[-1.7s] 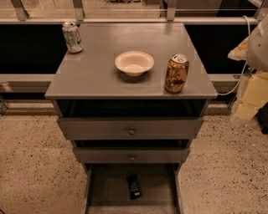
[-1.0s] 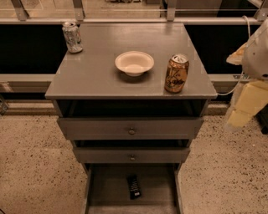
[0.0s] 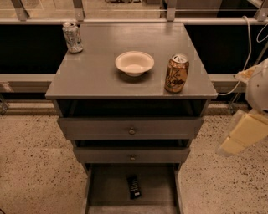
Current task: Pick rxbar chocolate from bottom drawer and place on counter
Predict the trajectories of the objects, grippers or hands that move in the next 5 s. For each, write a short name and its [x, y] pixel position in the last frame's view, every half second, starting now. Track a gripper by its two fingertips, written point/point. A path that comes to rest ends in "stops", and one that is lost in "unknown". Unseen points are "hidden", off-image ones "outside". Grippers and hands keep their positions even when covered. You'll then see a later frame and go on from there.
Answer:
robot gripper: [236, 76]/[222, 153] [219, 111]/[207, 176] [205, 128]/[190, 182] [195, 135]/[176, 184] [181, 136]/[169, 187] [160, 145]/[152, 197] [145, 155]/[141, 207] [136, 164]/[135, 212] [136, 165]/[135, 208] [137, 165]/[136, 204] [138, 164]/[137, 204]

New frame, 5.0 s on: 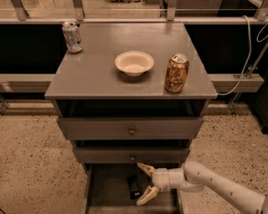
robot gripper: [138, 164]/[137, 204] [144, 169]/[141, 207] [150, 173]/[145, 210] [148, 172]/[144, 208] [146, 170]/[142, 205] [141, 167]/[138, 201] [139, 167]/[136, 200] [137, 169]/[135, 199] [135, 171]/[134, 198] stops

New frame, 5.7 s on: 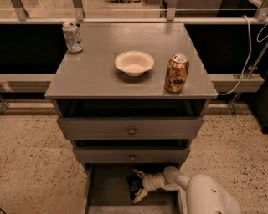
robot gripper: [134, 170]/[134, 203] [133, 173]/[133, 197] [131, 176]/[131, 191] [133, 181]/[133, 187] [134, 183]/[134, 185] [134, 183]/[133, 186] [134, 184]/[133, 187] [135, 184]/[133, 187] [136, 178]/[135, 197] [137, 173]/[137, 206] [136, 177]/[136, 201]

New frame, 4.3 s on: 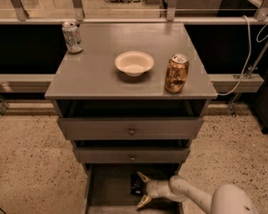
black rxbar chocolate bar: [137, 184] [137, 184] [137, 184] [136, 183] [136, 181] [138, 183] [144, 195] [152, 209] [157, 201] [163, 177] [178, 141]
robot gripper: [138, 172]/[137, 207] [136, 176]/[136, 203] [135, 180]/[135, 198] [135, 185]/[135, 192] [136, 187]/[136, 189] [138, 182]/[138, 185] [147, 187]/[147, 190] [156, 201]/[156, 205] [162, 195]/[162, 199] [171, 171]/[171, 175] [186, 133]/[188, 137]

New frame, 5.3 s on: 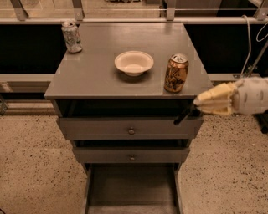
black rxbar chocolate bar: [186, 114] [191, 90] [195, 84] [193, 69] [172, 43] [175, 24] [179, 19] [181, 28] [179, 34] [178, 35] [178, 31]
orange soda can: [177, 74] [177, 74] [177, 74] [175, 72] [169, 69] [173, 65] [175, 62] [166, 65] [170, 65] [173, 65] [174, 64]
robot gripper: [195, 102]/[196, 107] [202, 76]/[204, 81] [204, 67]/[205, 73] [197, 49]/[198, 54] [177, 24]/[178, 28] [180, 6]/[180, 8] [185, 0]/[185, 4] [184, 10]/[185, 13] [182, 17]/[183, 20] [180, 18]/[180, 22] [179, 16]/[179, 19]

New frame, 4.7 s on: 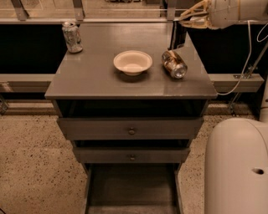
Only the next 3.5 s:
black rxbar chocolate bar: [178, 35] [178, 29] [179, 24] [173, 24] [167, 25] [164, 26] [161, 34] [158, 42]
robot gripper: [179, 19]/[180, 22] [179, 14]/[179, 18] [178, 10]/[179, 13] [172, 11]/[172, 14] [165, 12]/[165, 15] [163, 13]/[163, 16] [164, 7]/[162, 29] [167, 0]/[162, 41]

